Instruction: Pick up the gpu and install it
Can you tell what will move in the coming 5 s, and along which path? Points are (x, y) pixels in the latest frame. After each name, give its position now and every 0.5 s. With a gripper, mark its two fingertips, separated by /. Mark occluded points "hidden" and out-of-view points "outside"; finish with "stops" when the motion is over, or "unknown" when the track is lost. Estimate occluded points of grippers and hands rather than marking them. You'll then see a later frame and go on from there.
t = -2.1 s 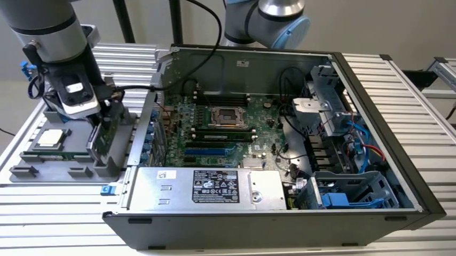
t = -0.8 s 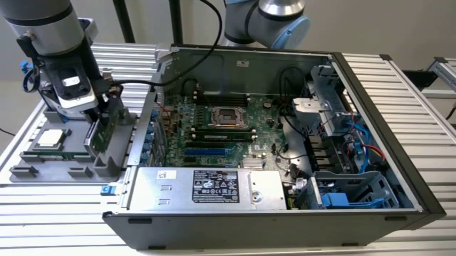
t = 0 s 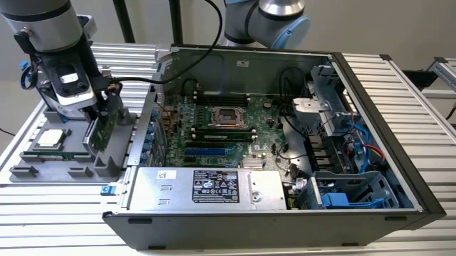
green graphics card: (101, 124) (100, 123) (100, 122) (99, 121) (98, 119) (97, 117) (96, 115) (95, 112) (94, 109) (92, 106) (90, 102)
gripper: (98, 121)/(98, 121) (97, 120)/(97, 120) (96, 119)/(96, 119) (95, 118)/(95, 118) (94, 116)/(94, 116) (93, 115)/(93, 115) (92, 113)/(92, 113) (91, 110)/(91, 110) (89, 107)/(89, 107) (87, 103)/(87, 103) (85, 99)/(85, 99)

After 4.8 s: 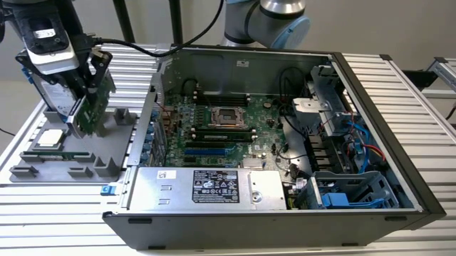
green graphics card: (91, 104) (89, 100) (87, 96) (85, 92) (84, 88) (81, 83) (79, 79) (77, 75) (75, 71) (73, 68) (73, 68)
gripper: (86, 101)/(86, 101) (84, 97)/(84, 97) (83, 94)/(83, 94) (81, 90)/(81, 90) (79, 86)/(79, 86) (77, 81)/(77, 81) (74, 77)/(74, 77) (72, 73)/(72, 73) (70, 69)/(70, 69) (69, 66)/(69, 66) (68, 65)/(68, 65)

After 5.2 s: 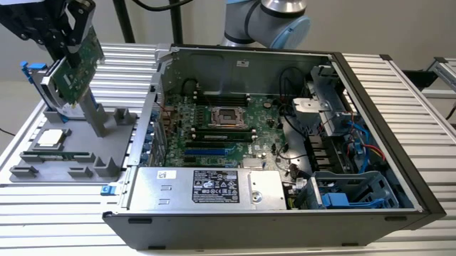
green graphics card: (73, 68) (77, 67) (81, 67) (87, 68) (93, 68) (99, 69) (104, 69) (110, 70) (115, 70) (119, 71) (123, 71)
gripper: (68, 64)/(68, 64) (72, 64)/(72, 64) (78, 65)/(78, 65) (84, 65)/(84, 65) (90, 65)/(90, 65) (97, 65)/(97, 65) (103, 65)/(103, 65) (108, 66)/(108, 66) (113, 66)/(113, 66) (117, 66)/(117, 66) (121, 66)/(121, 66)

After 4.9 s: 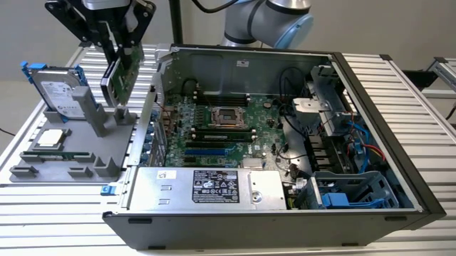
green graphics card: (122, 71) (125, 71) (129, 71) (132, 72) (135, 72) (139, 72) (142, 72) (145, 72) (148, 73) (150, 73) (153, 73)
gripper: (121, 66)/(121, 66) (124, 66)/(124, 66) (128, 66)/(128, 66) (131, 66)/(131, 66) (134, 66)/(134, 66) (138, 66)/(138, 66) (142, 66)/(142, 66) (145, 67)/(145, 67) (148, 67)/(148, 67) (151, 67)/(151, 67) (154, 67)/(154, 67)

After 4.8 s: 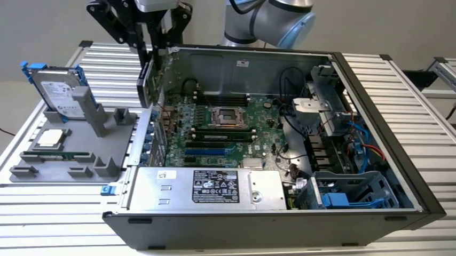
green graphics card: (152, 73) (154, 73) (157, 73) (160, 73) (163, 73) (167, 73) (170, 73) (174, 73) (178, 74) (181, 74) (185, 74)
gripper: (152, 67)/(152, 67) (155, 67)/(155, 67) (158, 67)/(158, 67) (161, 67)/(161, 67) (165, 67)/(165, 67) (169, 67)/(169, 67) (173, 67)/(173, 67) (176, 67)/(176, 67) (180, 68)/(180, 68) (183, 68)/(183, 68) (187, 68)/(187, 68)

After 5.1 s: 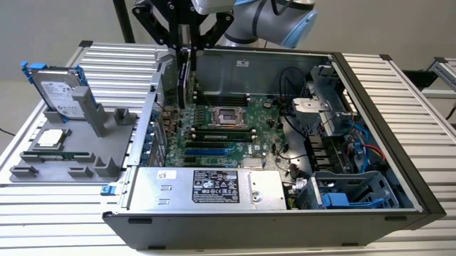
green graphics card: (186, 74) (190, 74) (193, 74) (197, 75) (200, 75) (203, 75) (206, 75) (209, 75) (212, 75) stops
gripper: (188, 68)/(188, 68) (191, 68)/(191, 68) (194, 68)/(194, 68) (198, 68)/(198, 68) (201, 68)/(201, 68) (204, 68)/(204, 68) (207, 68)/(207, 68) (210, 68)/(210, 68) (212, 68)/(212, 68) stops

